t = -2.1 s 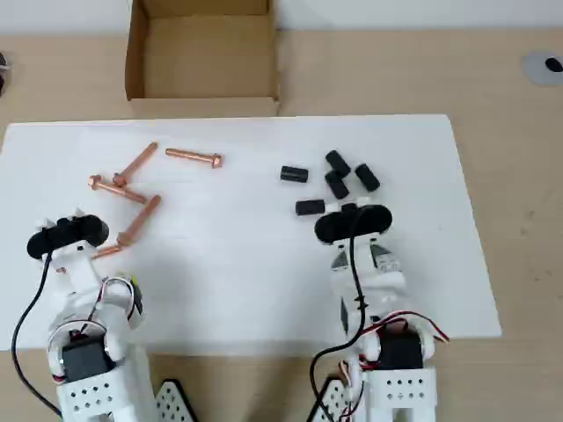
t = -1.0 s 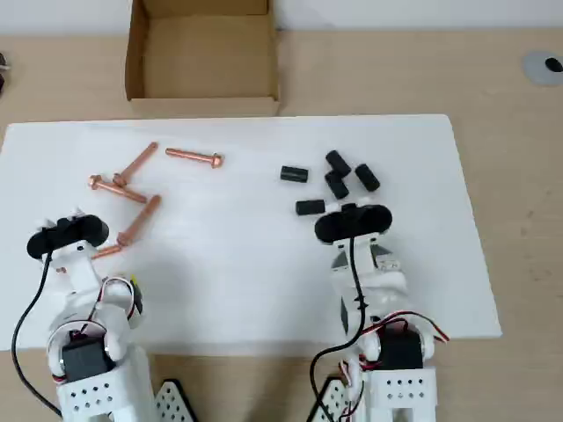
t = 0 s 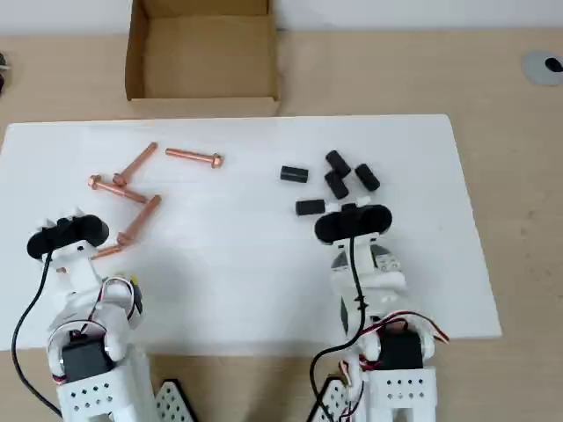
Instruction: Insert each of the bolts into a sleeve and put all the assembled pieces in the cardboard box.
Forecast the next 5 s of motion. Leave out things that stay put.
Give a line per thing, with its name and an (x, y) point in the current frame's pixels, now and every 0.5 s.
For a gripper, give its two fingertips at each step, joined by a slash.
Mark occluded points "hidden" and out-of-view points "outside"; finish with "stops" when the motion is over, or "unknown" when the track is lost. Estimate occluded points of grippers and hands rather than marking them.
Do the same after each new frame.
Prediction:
left gripper: (118, 286)/(130, 281) (118, 286)/(130, 281) (118, 286)/(130, 281) (118, 286)/(130, 281) (118, 286)/(130, 281) (118, 286)/(130, 281) (114, 277)/(132, 268) (92, 248)/(113, 233) (69, 218)/(87, 200) (67, 219)/(83, 198) (75, 232)/(94, 209)
right gripper: (341, 261)/(354, 259) (341, 261)/(354, 259) (341, 261)/(354, 259) (341, 261)/(354, 259) (341, 261)/(354, 259) (341, 261)/(354, 259) (344, 261)/(364, 252) (356, 248)/(383, 224) (357, 230)/(374, 189) (334, 230)/(331, 179) (317, 234)/(313, 184)

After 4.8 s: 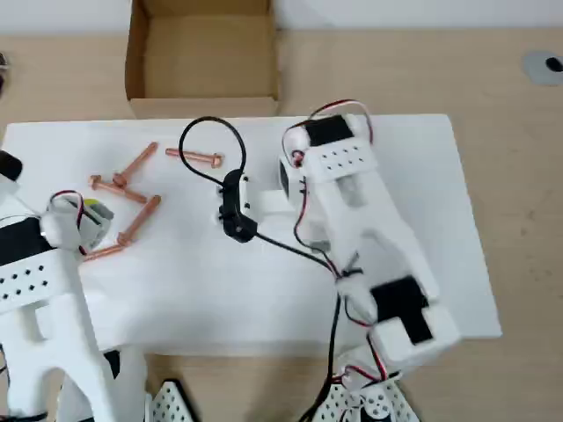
left gripper: (75, 230)/(92, 207) (76, 236)/(96, 211) (77, 240)/(99, 215) (77, 240)/(99, 215) (77, 240)/(99, 215) (77, 240)/(99, 215) (77, 240)/(99, 215) (76, 237)/(99, 211) (77, 237)/(101, 213) (79, 236)/(104, 215) (79, 236)/(106, 217)
right gripper: (317, 239)/(312, 188) (317, 226)/(315, 178) (316, 215)/(316, 170) (315, 215)/(315, 170) (313, 214)/(314, 169) (312, 214)/(313, 169) (311, 212)/(318, 168) (311, 212)/(318, 170) (312, 213)/(316, 172) (313, 213)/(315, 175) (314, 208)/(316, 176)

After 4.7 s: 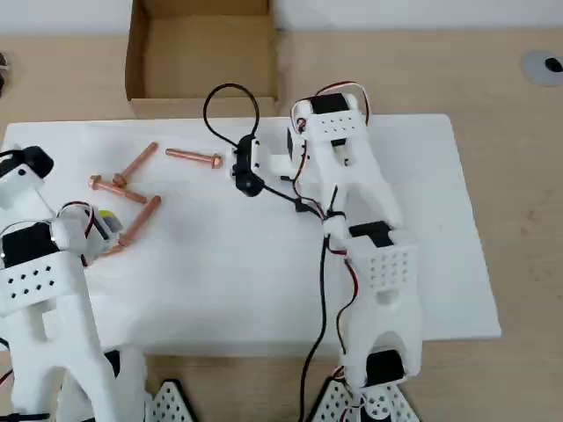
black sleeve: (310, 205) hidden hidden (318, 173) (313, 184) (314, 191) (315, 200) (315, 204) (312, 205) (308, 207) (308, 207)
black sleeve: (294, 174) (294, 183) (294, 193) stops
left gripper: (79, 236)/(106, 216) (79, 236)/(106, 217) (79, 236)/(106, 217) (76, 240)/(99, 217) (70, 255)/(74, 223) (65, 263)/(50, 227) (55, 253)/(34, 213) (64, 263)/(45, 226) (73, 272)/(59, 239) (72, 270)/(60, 237) (83, 267)/(74, 238)
right gripper: (313, 214)/(314, 176) (315, 204)/(317, 176) (317, 195)/(320, 176) (321, 183)/(325, 166) (317, 193)/(320, 176) (317, 201)/(320, 183) (318, 209)/(320, 191) (318, 213)/(320, 195) (315, 214)/(318, 196) (311, 216)/(314, 199) (311, 216)/(314, 199)

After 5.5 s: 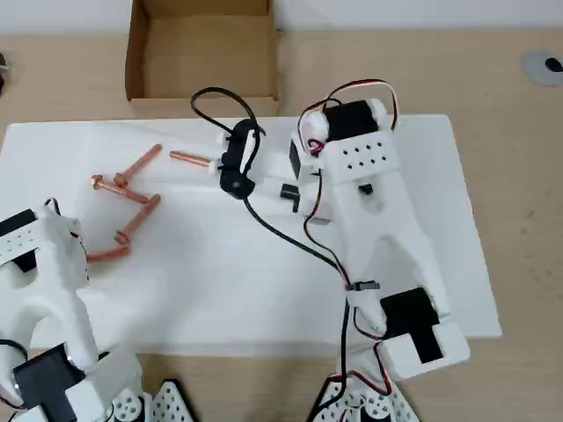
copper bolt: (99, 257) (100, 261) (100, 265) (91, 256) (77, 229) (103, 215) (154, 207) (188, 196) (247, 146) (277, 142) (297, 148)
black sleeve: (308, 207) (308, 207) (308, 207) (308, 197) (312, 172) (325, 142) (330, 148) (326, 167) (302, 185) (296, 188) (297, 189)
left gripper: (77, 270)/(72, 248) (77, 273)/(74, 259) (77, 275)/(75, 264) (68, 262)/(68, 252) (55, 229)/(59, 219) (86, 199)/(96, 193) (142, 185)/(154, 181) (177, 174)/(188, 170) (242, 124)/(255, 124) (272, 118)/(286, 120) (294, 122)/(307, 126)
right gripper: (311, 216)/(314, 199) (311, 216)/(314, 199) (311, 216)/(314, 199) (310, 207)/(314, 190) (309, 182)/(318, 167) (315, 151)/(335, 147) (318, 154)/(340, 150) (315, 171)/(336, 165) (292, 187)/(313, 183) (286, 190)/(307, 186) (286, 191)/(308, 187)

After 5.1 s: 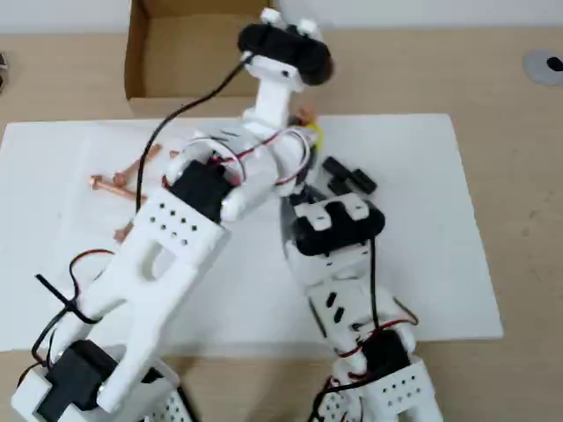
copper bolt: (301, 149) (300, 145) (282, 146) (276, 150) (289, 159) (292, 160) (294, 159) (295, 155) (284, 150) (260, 143) (243, 151)
left gripper: (298, 123)/(311, 127) (295, 115)/(309, 119) (272, 119)/(286, 121) (264, 125)/(278, 126) (277, 134)/(291, 134) (282, 134)/(296, 135) (285, 132)/(299, 133) (286, 127)/(300, 128) (276, 123)/(290, 125) (254, 119)/(268, 123) (239, 132)/(255, 138)

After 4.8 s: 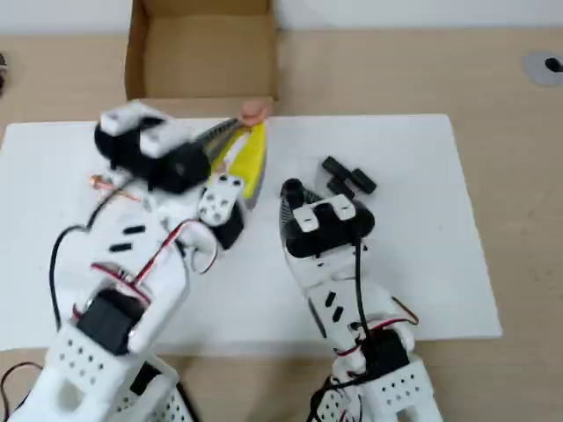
copper bolt: (246, 142) (235, 148) (223, 139) (229, 146) (244, 155) (259, 164) (268, 166) (273, 164) stops
left gripper: (244, 120)/(259, 125) (222, 131)/(238, 136) (199, 124)/(216, 122) (203, 132)/(219, 126) (219, 139)/(235, 136) (234, 147)/(251, 146) (244, 149)/(262, 150) (251, 147)/(268, 149) (256, 146)/(274, 148) stops

